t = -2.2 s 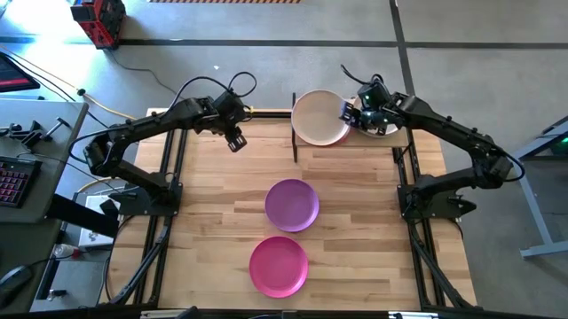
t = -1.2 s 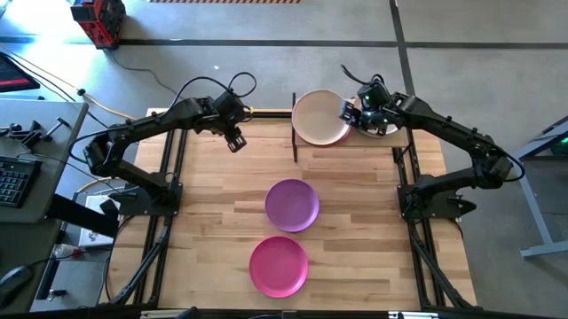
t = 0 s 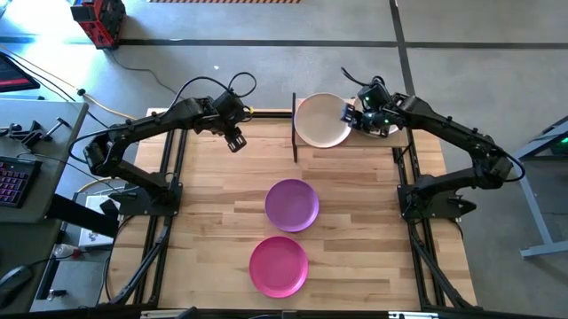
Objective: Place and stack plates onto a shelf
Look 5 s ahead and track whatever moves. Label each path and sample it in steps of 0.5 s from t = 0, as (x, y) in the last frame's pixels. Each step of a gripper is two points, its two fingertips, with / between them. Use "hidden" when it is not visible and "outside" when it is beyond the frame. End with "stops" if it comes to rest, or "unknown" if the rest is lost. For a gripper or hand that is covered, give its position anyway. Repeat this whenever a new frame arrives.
robot's left gripper: (234, 125)/(238, 132) (234, 125)/(238, 131) (234, 125)/(238, 131) (234, 125)/(238, 131) (234, 125)/(238, 131) (234, 125)/(238, 131) (234, 125)/(238, 131) (234, 125)/(238, 131) (234, 125)/(238, 131) (239, 122)/(245, 127) (246, 121)/(252, 124)
robot's right gripper: (349, 126)/(349, 126) (349, 126)/(349, 126) (348, 128)/(348, 128) (349, 128)/(349, 128) (348, 127)/(348, 127) (349, 129)/(349, 129) (347, 129)/(350, 130) (351, 122)/(355, 124) (340, 146)/(343, 146) (336, 170)/(339, 169) (339, 193)/(341, 191)

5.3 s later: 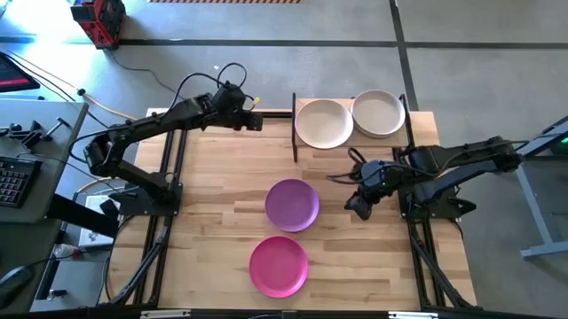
purple plate: (292, 205) (292, 205) (292, 205) (292, 205) (292, 208) (291, 211) (289, 164) (290, 120) (304, 97) (319, 109) (322, 114)
robot's left gripper: (254, 122)/(260, 123) (262, 159)/(268, 160) (268, 187)/(274, 189) (267, 195)/(273, 197) (271, 196)/(272, 197) (272, 194)/(272, 194) (265, 158)/(265, 158) (264, 102)/(264, 102) (279, 82)/(280, 83) (296, 101)/(296, 101) (300, 105)/(300, 105)
robot's right gripper: (345, 207)/(347, 203) (350, 210)/(352, 206) (350, 210)/(352, 206) (350, 210)/(351, 206) (349, 208)/(351, 204) (346, 200)/(349, 197) (343, 187)/(347, 185) (334, 143)/(338, 142) (348, 97)/(353, 96) (353, 89)/(358, 88) (350, 96)/(355, 95)

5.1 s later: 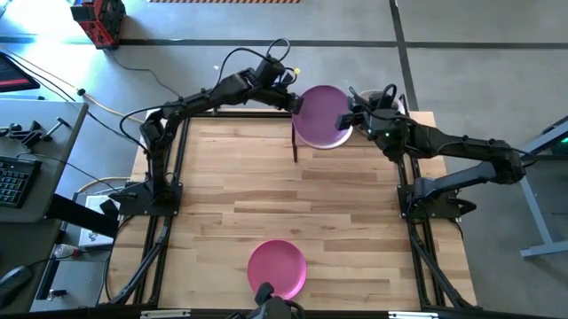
robot's left gripper: (300, 106)/(300, 106) (300, 107)/(300, 107) (300, 107)/(301, 107) (302, 103)/(305, 104) (299, 106)/(301, 107) (301, 109)/(303, 110) (270, 123)/(272, 125) (238, 140)/(240, 143) (230, 159)/(231, 162) (228, 165)/(230, 169) (228, 164)/(230, 168)
robot's right gripper: (349, 97)/(354, 96) (348, 98)/(354, 97) (349, 99)/(354, 98) (349, 99)/(354, 98) (349, 99)/(354, 98) (333, 116)/(337, 115) (318, 166)/(321, 165) (298, 213)/(301, 211) (294, 244)/(297, 241) (298, 256)/(301, 253) (297, 256)/(301, 253)

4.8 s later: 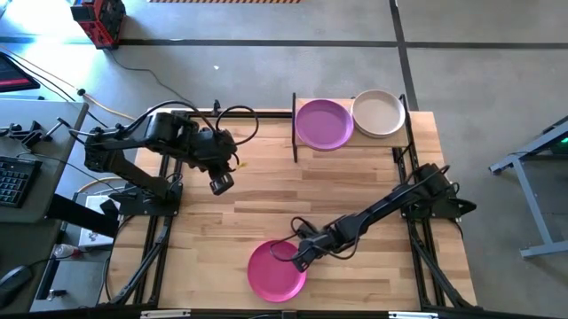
pink plate: (277, 270) (280, 270) (284, 263) (286, 242) (306, 170) (317, 138) (324, 121) stops
robot's left gripper: (228, 164)/(230, 168) (228, 163)/(230, 167) (228, 158)/(230, 161) (228, 157)/(230, 161) (228, 147)/(230, 150) (225, 131)/(227, 134) (225, 121)/(228, 124) stops
robot's right gripper: (298, 257)/(301, 254) (299, 252)/(300, 252) (303, 245)/(303, 245) (308, 224)/(308, 224) (330, 162)/(330, 162) (351, 125)/(351, 125) (347, 121)/(347, 121) (350, 120)/(350, 120) (349, 119)/(351, 119) (352, 112)/(356, 113) (330, 141)/(334, 141)

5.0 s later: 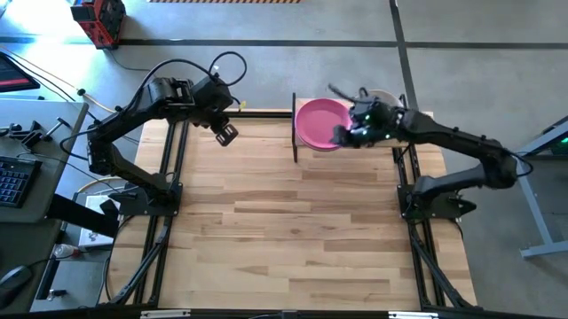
robot's left gripper: (224, 117)/(227, 120) (225, 116)/(228, 120) (225, 117)/(227, 120) (225, 137)/(227, 140) (223, 161)/(224, 164) (225, 176)/(226, 180) (228, 180)/(229, 183) (228, 180)/(228, 183) (228, 180)/(228, 183) (228, 179)/(228, 183) (225, 176)/(225, 179)
robot's right gripper: (330, 141)/(334, 141) (323, 152)/(327, 153) (325, 142)/(329, 143) (327, 139)/(330, 137) (332, 152)/(333, 148) (329, 168)/(329, 164) (329, 175)/(330, 171) (331, 183)/(331, 178) (340, 188)/(340, 184) (346, 183)/(347, 179) (350, 182)/(350, 178)

